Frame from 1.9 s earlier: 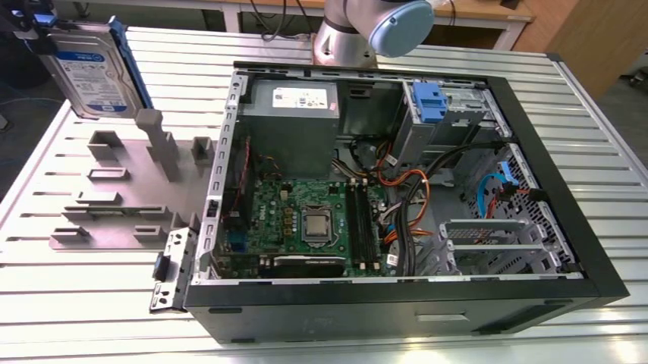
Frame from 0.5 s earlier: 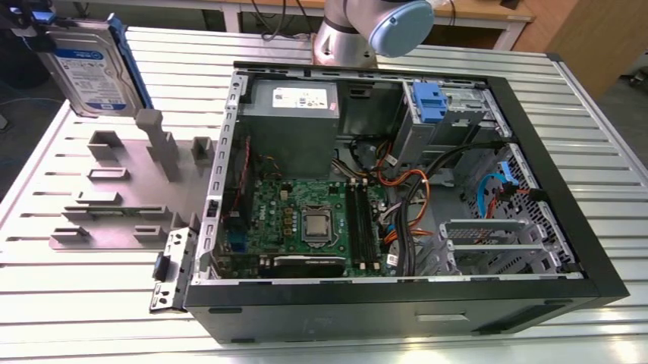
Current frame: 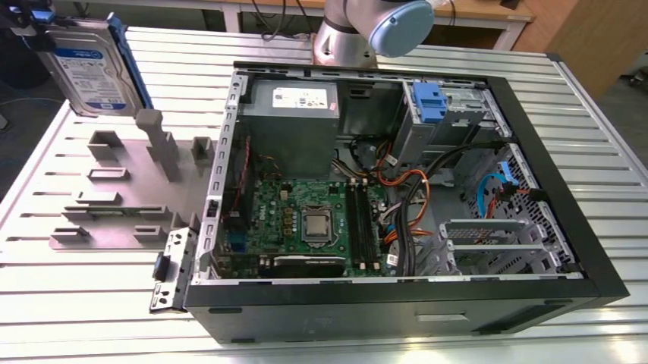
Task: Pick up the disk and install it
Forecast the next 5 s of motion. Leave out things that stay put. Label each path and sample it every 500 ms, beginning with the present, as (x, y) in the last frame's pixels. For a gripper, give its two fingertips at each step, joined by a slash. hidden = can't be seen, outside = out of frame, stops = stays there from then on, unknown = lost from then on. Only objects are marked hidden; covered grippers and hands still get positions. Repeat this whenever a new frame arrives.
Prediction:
hard disk in blue caddy: (92, 67) (91, 66) (91, 65) (90, 64) (90, 63) (89, 62) (89, 60) (88, 59) stops
gripper: (60, 40)/(50, 52) (59, 39)/(50, 51) (59, 38)/(49, 50) (58, 37)/(49, 49) (57, 35)/(47, 46) (57, 34)/(46, 46) (56, 33)/(46, 45) (56, 33)/(45, 44) (55, 32)/(45, 43) (53, 28)/(42, 40) (52, 27)/(42, 39)

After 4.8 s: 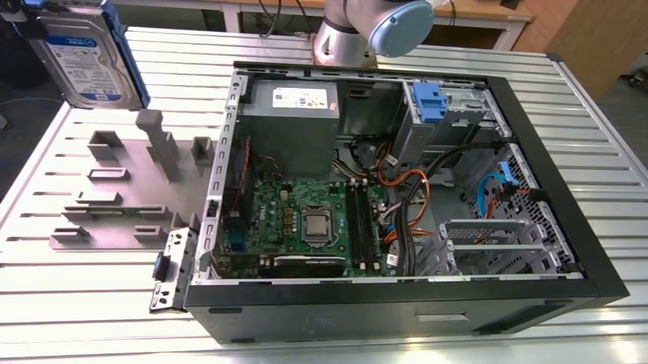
hard disk in blue caddy: (86, 56) (85, 54) (85, 53) (84, 52) (83, 51) (83, 50) (82, 49) (81, 47) stops
gripper: (53, 28)/(42, 39) (52, 27)/(42, 38) (51, 24)/(40, 36) (50, 23)/(39, 35) (50, 22)/(39, 34) (49, 21)/(38, 33) (48, 20)/(37, 32) (47, 19)/(36, 30) (46, 16)/(34, 27) (44, 13)/(33, 25) (43, 12)/(32, 23)

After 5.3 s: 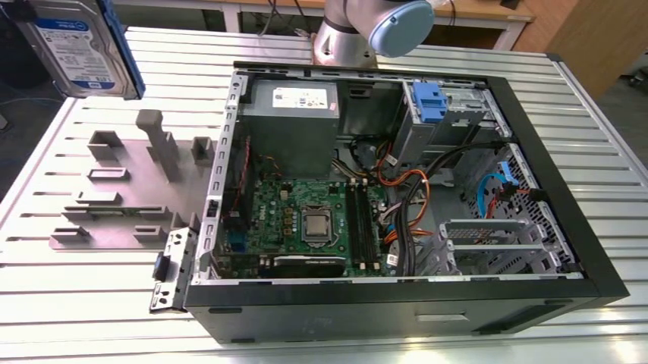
hard disk in blue caddy: (79, 42) (78, 41) (78, 40) (78, 40) (77, 38) (77, 37) (77, 37) (76, 35) (75, 32) (73, 28) (72, 25)
gripper: (42, 11)/(31, 22) (42, 9)/(30, 20) (41, 9)/(30, 20) (42, 9)/(31, 20) (42, 8)/(30, 19) (40, 5)/(28, 16) (40, 5)/(28, 16) (39, 3)/(27, 14) outside/(25, 10) outside/(22, 6) outside/(20, 1)

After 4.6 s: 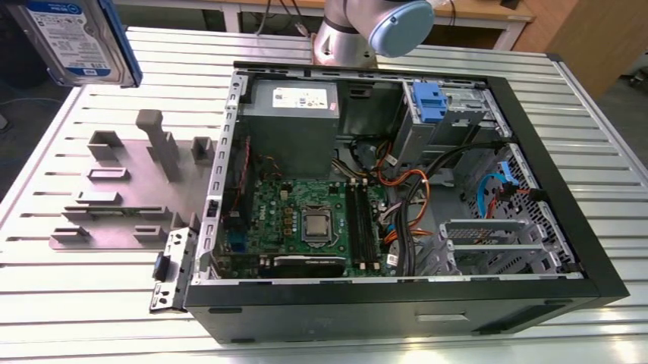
hard disk in blue caddy: (73, 27) (72, 25) (71, 22) (69, 19) (68, 16) (67, 13) (65, 14) stops
gripper: outside/(22, 4) outside/(19, 1) outside outside outside outside outside outside outside stops

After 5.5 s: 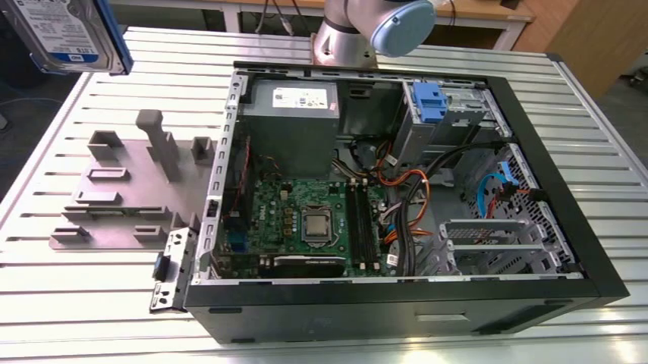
hard disk in blue caddy: (59, 11) (57, 6) (54, 2) (51, 0) (50, 0) (50, 0) (50, 0) (55, 0) (60, 1) (62, 4) (64, 6)

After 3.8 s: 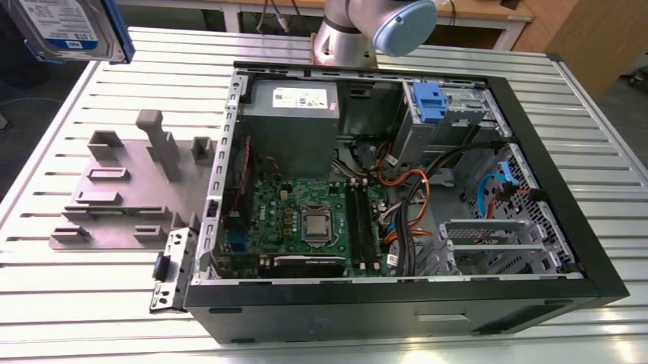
hard disk in blue caddy: (59, 0) (61, 3) (63, 5) (66, 8) (68, 10) (73, 12) (81, 13) (89, 13) (95, 14) stops

